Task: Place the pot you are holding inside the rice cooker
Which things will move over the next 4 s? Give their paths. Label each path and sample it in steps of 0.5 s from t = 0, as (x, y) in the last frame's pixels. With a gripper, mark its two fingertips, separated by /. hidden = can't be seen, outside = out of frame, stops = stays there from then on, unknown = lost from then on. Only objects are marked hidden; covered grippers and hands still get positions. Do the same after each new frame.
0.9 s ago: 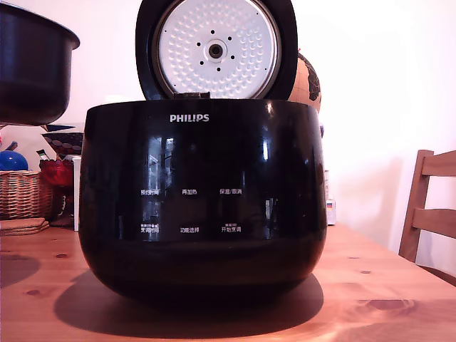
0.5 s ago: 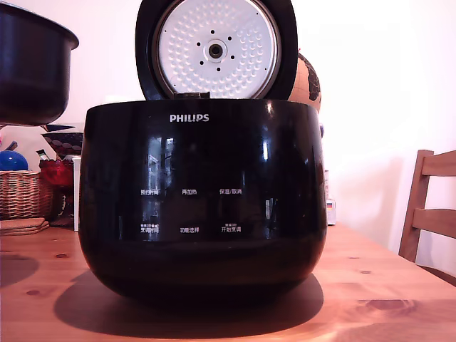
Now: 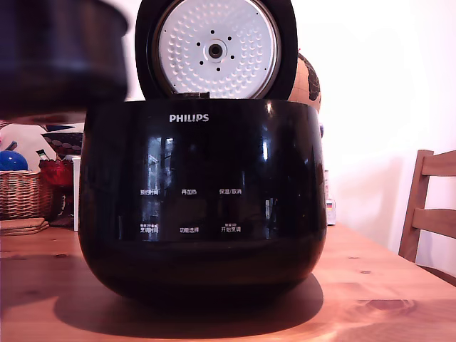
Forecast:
black inner pot: (43, 53) (132, 36) (185, 57) (198, 94) (197, 104) (197, 104) (199, 138) (199, 146) (199, 146)
black robot gripper: outside outside (202, 38)/(196, 30) (208, 80)/(201, 71) (205, 94)/(199, 84) (204, 95)/(198, 85) (202, 106)/(195, 98) outside (88, 9)/(80, 2)

